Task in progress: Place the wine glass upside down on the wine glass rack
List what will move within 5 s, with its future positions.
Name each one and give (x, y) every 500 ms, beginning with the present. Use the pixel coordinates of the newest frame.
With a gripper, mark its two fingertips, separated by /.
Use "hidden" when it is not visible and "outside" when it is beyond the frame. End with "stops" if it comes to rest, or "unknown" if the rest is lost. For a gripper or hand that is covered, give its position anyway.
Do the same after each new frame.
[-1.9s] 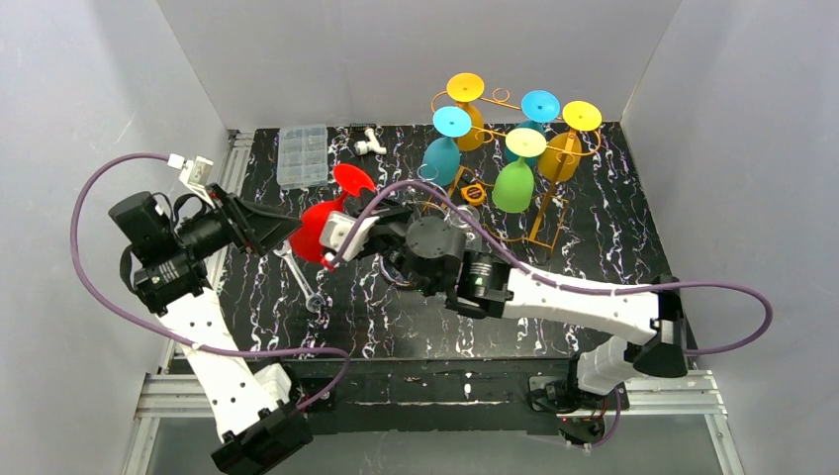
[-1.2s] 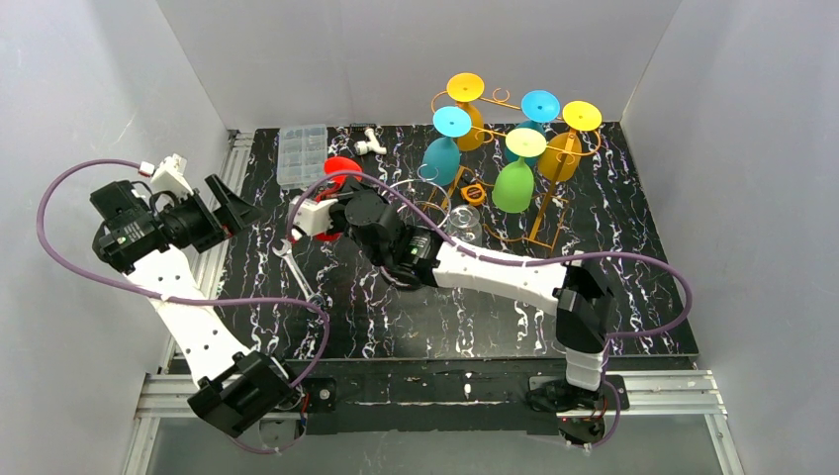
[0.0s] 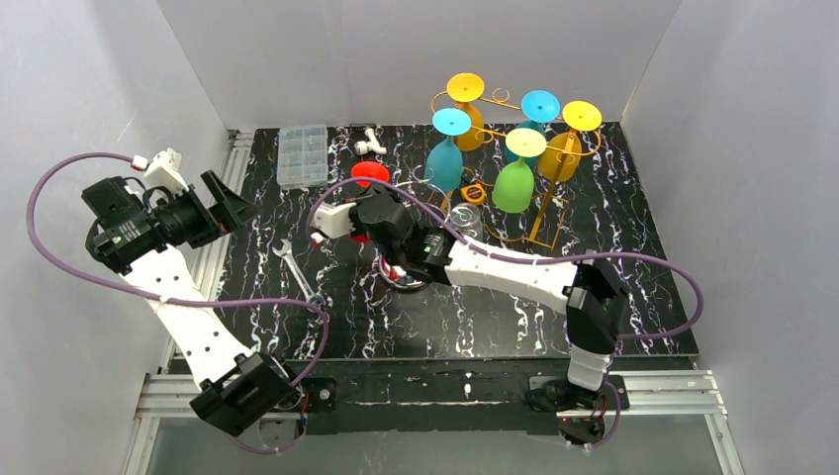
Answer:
red wine glass: (366, 202) (366, 201) (351, 207) (348, 215) (356, 221) (361, 223) (366, 229) stops
robot's left gripper: (228, 222)/(259, 211) (227, 221)/(258, 210) (226, 222)/(258, 211) (225, 221)/(257, 211) (223, 220)/(256, 209) (222, 218)/(255, 208) (220, 217)/(253, 207) (217, 214)/(251, 205) stops
robot's right gripper: (374, 183)/(374, 183) (374, 180)/(374, 180) (359, 186)/(359, 186) (355, 193)/(355, 193) (363, 201)/(363, 201) (371, 202)/(371, 202) (376, 207)/(377, 205) (375, 207)/(376, 195) (383, 212)/(386, 192) (427, 175)/(469, 134) (528, 194)/(578, 184)

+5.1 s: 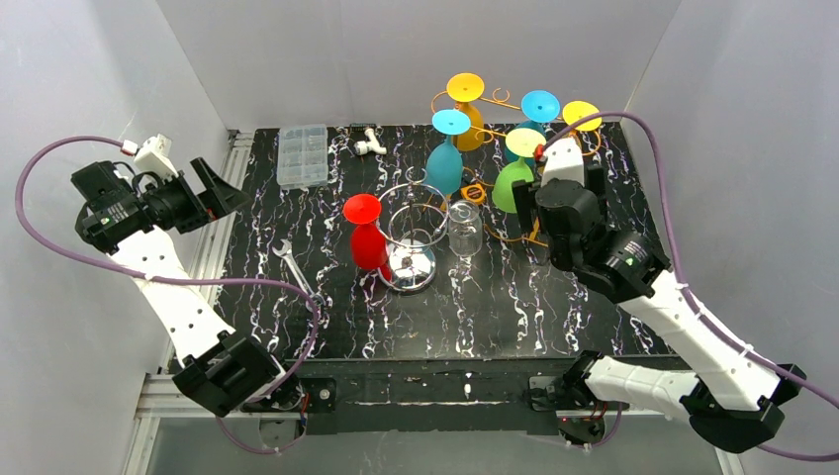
gold wire glass rack: (516, 169) (516, 169) (516, 169) (516, 169) (516, 169) (507, 167) (489, 160) (466, 152) (451, 148) stops
green wine glass: (516, 172) (516, 172) (516, 172) (516, 172) (516, 172) (509, 168) (486, 160) (464, 152) (448, 144) stops
blue wine glass: (446, 151) (446, 151) (446, 151) (446, 151) (446, 151) (437, 146) (419, 136) (400, 129) (384, 121) stops
blue wine glass: (531, 130) (531, 130) (531, 130) (531, 130) (531, 130) (525, 129) (508, 122) (486, 115) (471, 108) stops
orange wine glass: (467, 113) (467, 113) (467, 113) (467, 113) (467, 113) (461, 109) (446, 100) (426, 94) (413, 88) stops
orange wine glass: (568, 143) (568, 143) (568, 143) (568, 143) (568, 143) (560, 143) (540, 138) (521, 130) (503, 123) stops
robot's left gripper: (216, 208)/(247, 198) (215, 204)/(246, 195) (214, 204)/(245, 196) (213, 204)/(245, 196) (210, 206)/(243, 198) (209, 207)/(242, 199) (207, 208)/(241, 201) (205, 210)/(240, 202) (205, 210)/(240, 203) (228, 218)/(258, 211) (264, 210)/(294, 209)
robot's right gripper: (533, 200)/(582, 192) (571, 228)/(606, 239) (563, 243)/(584, 260) (556, 245)/(569, 259) (547, 241)/(554, 251) (539, 241)/(540, 241) (515, 217)/(515, 217) (491, 200)/(491, 200) (494, 191)/(500, 195) (539, 190)/(566, 209) (554, 215)/(587, 230)

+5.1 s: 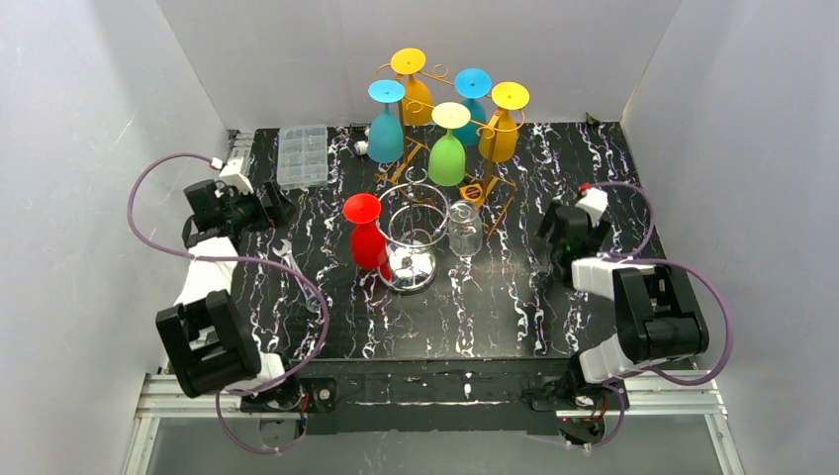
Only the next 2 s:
robot's left gripper: (266, 209)/(296, 208) (274, 220)/(304, 219) (288, 239)/(318, 237) (302, 241)/(334, 246) (299, 240)/(331, 245)

